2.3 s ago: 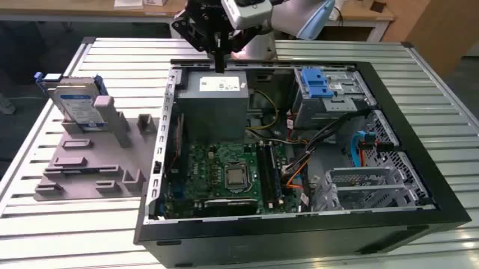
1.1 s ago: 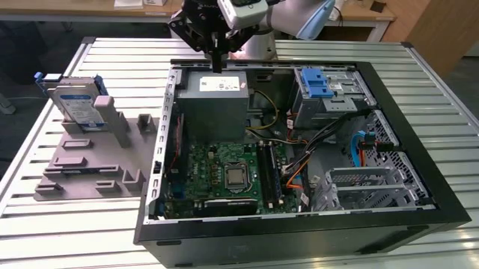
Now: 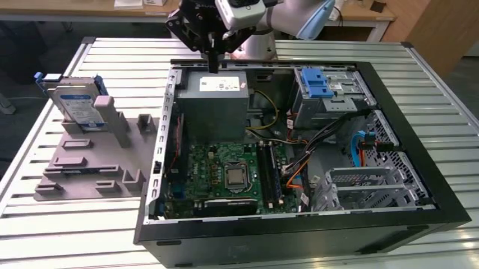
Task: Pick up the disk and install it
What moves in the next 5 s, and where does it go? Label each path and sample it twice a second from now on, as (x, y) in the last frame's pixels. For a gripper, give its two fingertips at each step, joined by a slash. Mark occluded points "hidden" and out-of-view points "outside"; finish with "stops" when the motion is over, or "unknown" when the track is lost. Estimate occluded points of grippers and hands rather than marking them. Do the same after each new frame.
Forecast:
black robot gripper: (211, 72)/(216, 72) (210, 72)/(214, 72) (209, 72)/(213, 72) (207, 72)/(211, 72) (204, 72)/(208, 72) (201, 72)/(205, 72) (198, 72)/(203, 72) (196, 72)/(200, 72) stops

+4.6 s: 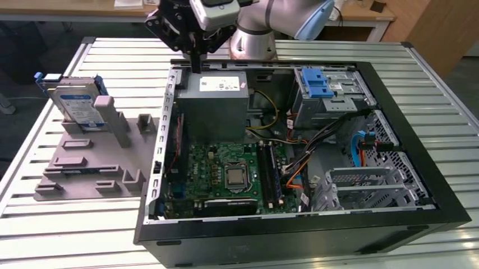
black robot gripper: (194, 72)/(198, 72) (193, 72)/(197, 72) (192, 72)/(196, 72) (190, 72)/(195, 72) (189, 72)/(193, 72) (187, 72)/(192, 72) (185, 72)/(189, 72) (183, 72)/(187, 72) (180, 72)/(185, 72) (178, 72)/(183, 72) (176, 72)/(181, 72)

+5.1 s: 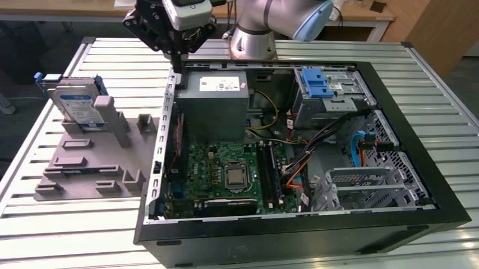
black robot gripper: (176, 72)/(180, 72) (175, 72)/(180, 72) (174, 72)/(179, 72) (172, 72)/(177, 72) (169, 72)/(174, 72) (166, 71)/(171, 71) (163, 70)/(168, 70) (160, 69)/(165, 69) (158, 69)/(163, 69) (156, 68)/(160, 68) (154, 67)/(158, 67)

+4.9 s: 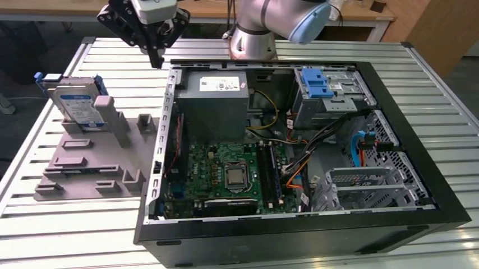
black robot gripper: (154, 67)/(159, 67) (152, 67)/(157, 67) (150, 66)/(154, 66) (147, 66)/(152, 66) (144, 65)/(149, 65) (141, 64)/(146, 64) (138, 63)/(143, 63) (134, 63)/(139, 63) (130, 62)/(135, 63) (126, 62)/(131, 63) (123, 62)/(128, 62)

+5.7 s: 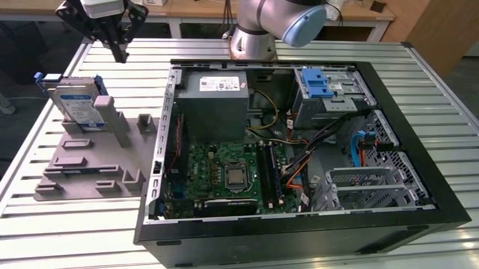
black robot gripper: (118, 62)/(123, 62) (115, 62)/(120, 62) (111, 63)/(116, 63) (108, 63)/(113, 63) (103, 62)/(109, 63) (99, 62)/(104, 62) (95, 61)/(100, 62) (91, 61)/(96, 62) (88, 61)/(93, 62) (85, 61)/(90, 62) (82, 61)/(87, 62)

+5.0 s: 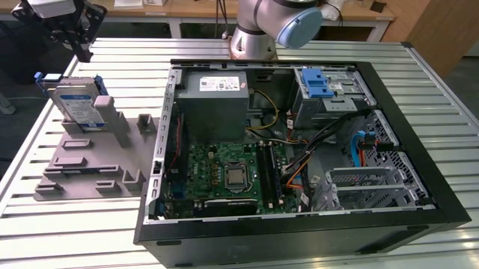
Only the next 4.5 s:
black robot gripper: (82, 61)/(87, 62) (78, 61)/(83, 62) (73, 61)/(78, 61) (68, 61)/(74, 61) (63, 61)/(69, 61) (58, 61)/(63, 61) (53, 61)/(58, 61) (47, 61)/(53, 61) (42, 61)/(48, 61) (39, 61)/(44, 61)

